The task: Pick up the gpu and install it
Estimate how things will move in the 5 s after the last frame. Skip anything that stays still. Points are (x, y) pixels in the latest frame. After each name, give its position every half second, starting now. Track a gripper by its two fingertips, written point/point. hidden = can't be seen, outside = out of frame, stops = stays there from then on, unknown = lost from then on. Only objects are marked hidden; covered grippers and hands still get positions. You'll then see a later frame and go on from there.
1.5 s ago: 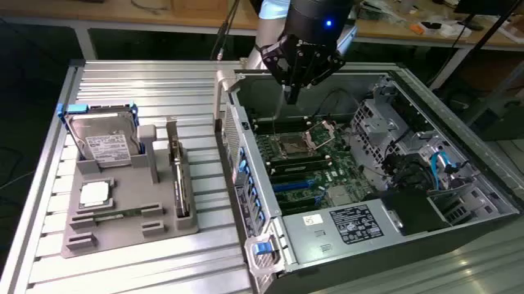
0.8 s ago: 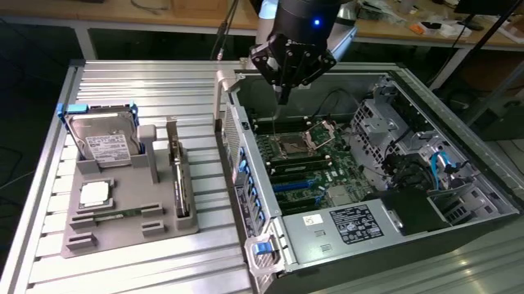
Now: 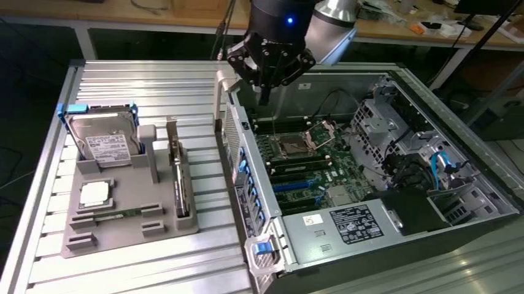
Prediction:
gripper: (262, 101)/(262, 101) (250, 101)/(249, 101) (241, 102)/(240, 102) (229, 102)/(229, 102) (220, 103)/(220, 103) (216, 102)/(215, 102) (208, 103)/(208, 103) (197, 103)/(197, 103) (186, 103)/(186, 103) (173, 104)/(172, 104) (162, 104)/(161, 104)

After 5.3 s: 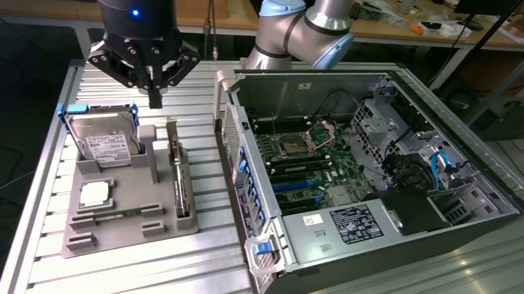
gripper: (155, 105)/(155, 105) (154, 105)/(154, 105) (154, 105)/(154, 105) (154, 105)/(154, 105) (159, 105)/(149, 106) (169, 105)/(138, 107) (175, 105)/(131, 108) (176, 112)/(130, 115) (179, 122)/(132, 126) (184, 127)/(137, 131) (191, 131)/(145, 134)

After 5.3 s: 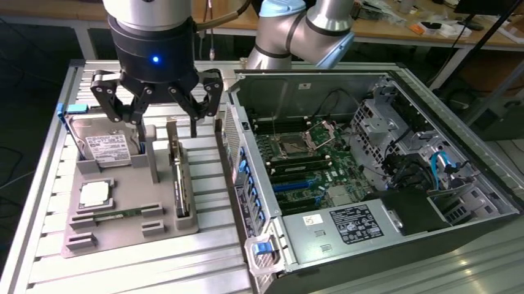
gripper: (192, 133)/(147, 137) (192, 138)/(148, 142) (192, 142)/(149, 147) (193, 146)/(150, 151) (193, 151)/(150, 155) (193, 155)/(151, 159) (193, 159)/(152, 163) (194, 163)/(153, 168) (194, 167)/(155, 172) (198, 169)/(160, 174) (200, 172)/(161, 177)

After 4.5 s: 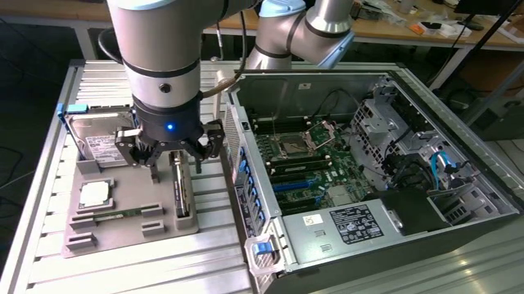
gripper: (198, 169)/(160, 174) (200, 172)/(161, 177) (200, 174)/(162, 179) (200, 177)/(162, 182) (200, 179)/(163, 184) (200, 180)/(164, 185) (201, 182)/(166, 187) (201, 181)/(167, 185) (201, 178)/(166, 182) (198, 178)/(164, 183) (197, 180)/(163, 185)

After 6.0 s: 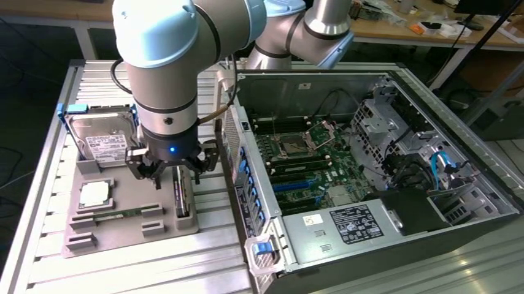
graphics card: (179, 176) (179, 176) (179, 176) (179, 176) (179, 176) (179, 175) (179, 174) (178, 172) (177, 169) (177, 166) (176, 164)
gripper: (197, 180)/(163, 185) (195, 181)/(165, 185) (190, 182)/(170, 185) (185, 183)/(175, 184) (185, 183)/(175, 184) (185, 182)/(175, 184) (185, 180)/(175, 181) (185, 177)/(174, 178) (184, 173)/(174, 174) (184, 169)/(173, 171) (184, 167)/(173, 168)

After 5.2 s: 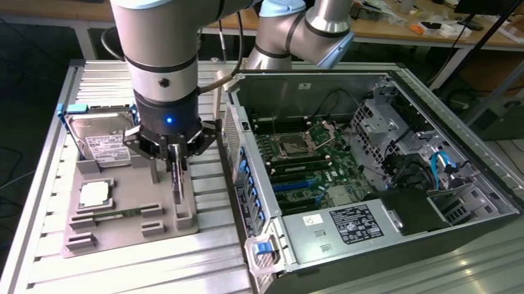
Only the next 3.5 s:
graphics card: (176, 163) (176, 158) (175, 152) (175, 147) (174, 140) (174, 131) (173, 121) (172, 115)
gripper: (184, 166)/(173, 167) (183, 161)/(172, 163) (183, 155)/(171, 156) (182, 149)/(170, 150) (182, 142)/(169, 144) (181, 133)/(168, 135) (180, 124)/(167, 125) (180, 113)/(165, 114)

